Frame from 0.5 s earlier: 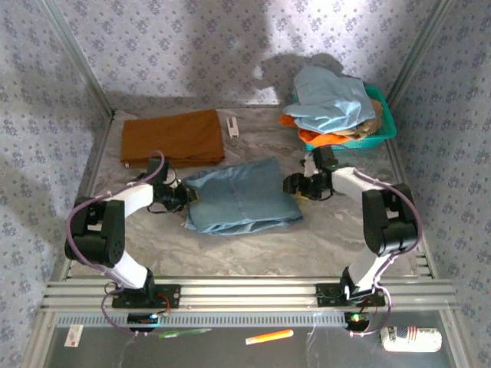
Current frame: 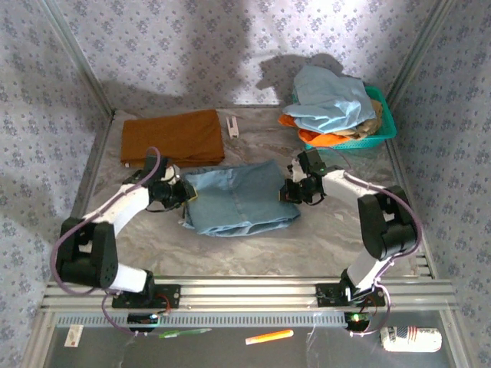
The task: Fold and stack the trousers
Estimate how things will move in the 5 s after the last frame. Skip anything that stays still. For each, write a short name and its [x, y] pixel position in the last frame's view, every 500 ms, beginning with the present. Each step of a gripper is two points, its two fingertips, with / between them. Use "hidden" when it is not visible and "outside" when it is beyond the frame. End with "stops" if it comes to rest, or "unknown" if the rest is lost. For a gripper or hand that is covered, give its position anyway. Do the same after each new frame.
folded blue jeans: [239, 198] [216, 175] [193, 152] [170, 129] [171, 133] [171, 134] [170, 134] [170, 135] [167, 135] [165, 134] [160, 133]
folded brown trousers: [173, 140] [173, 140] [173, 140] [173, 140] [173, 140] [173, 140] [173, 140] [171, 140] [169, 139] [167, 139] [163, 138]
robot's left gripper: [190, 199]/[194, 196] [171, 173]/[176, 170] [130, 135]/[134, 132] [122, 127]/[125, 124] [126, 132]/[129, 129] [106, 137]/[117, 124] [143, 124]/[143, 124] [144, 153]/[144, 152] [126, 144]/[127, 143] [184, 151]/[202, 143] [167, 156]/[179, 149]
robot's right gripper: [281, 198]/[282, 198] [267, 175]/[267, 175] [227, 134]/[228, 134] [213, 128]/[214, 128] [213, 135]/[216, 135] [225, 130]/[235, 132] [207, 142]/[207, 142] [204, 148]/[209, 149] [216, 137]/[228, 139] [260, 141]/[276, 144] [271, 154]/[287, 157]

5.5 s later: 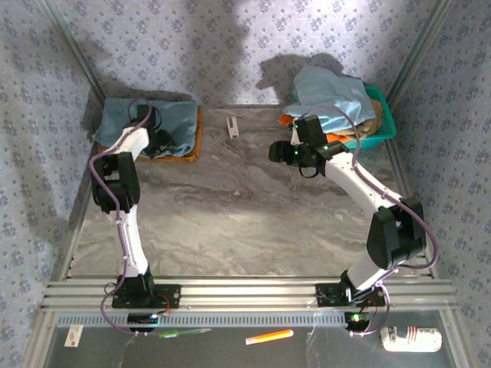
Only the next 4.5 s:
robot's left gripper: [157, 153]/[168, 144] [155, 153]/[168, 142] [142, 136]/[167, 123] [146, 171]/[173, 163] [134, 184]/[164, 181] [132, 190]/[160, 188] [137, 181]/[164, 179] [139, 171]/[165, 170] stops
robot's right gripper: [272, 153]/[288, 156] [275, 153]/[291, 156] [276, 144]/[302, 144] [287, 158]/[315, 159] [339, 169]/[366, 182] [344, 171]/[371, 181] [331, 178]/[358, 182] [327, 176]/[354, 177] stops

